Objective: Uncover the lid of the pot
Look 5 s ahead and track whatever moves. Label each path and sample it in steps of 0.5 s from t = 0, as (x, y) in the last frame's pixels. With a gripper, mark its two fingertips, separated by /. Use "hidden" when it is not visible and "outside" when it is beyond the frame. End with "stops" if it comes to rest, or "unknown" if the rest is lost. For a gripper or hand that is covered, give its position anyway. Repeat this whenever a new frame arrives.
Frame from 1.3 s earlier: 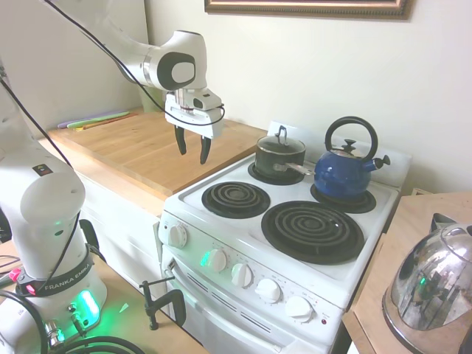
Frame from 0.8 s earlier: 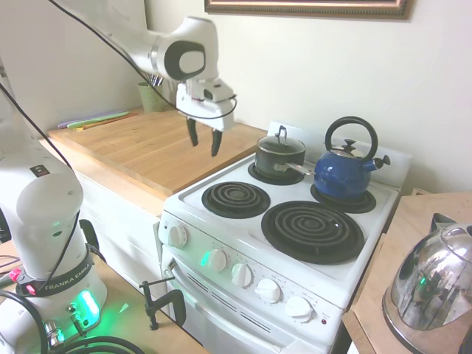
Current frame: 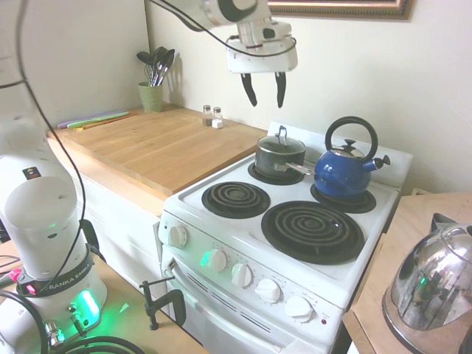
glass pot lid: (281, 143) (281, 143) (281, 143) (282, 143) (283, 143) (283, 137) (238, 109) (219, 112) (214, 129) (211, 141) (212, 142)
robot gripper: (255, 106)/(280, 108) (267, 122)/(293, 124) (276, 134)/(299, 135) (280, 137)/(295, 138) (282, 138)/(289, 138) (283, 130)/(287, 130) (237, 100)/(241, 101) (218, 104)/(222, 106) (212, 122)/(217, 124) (208, 134)/(214, 136) (207, 135)/(217, 135)

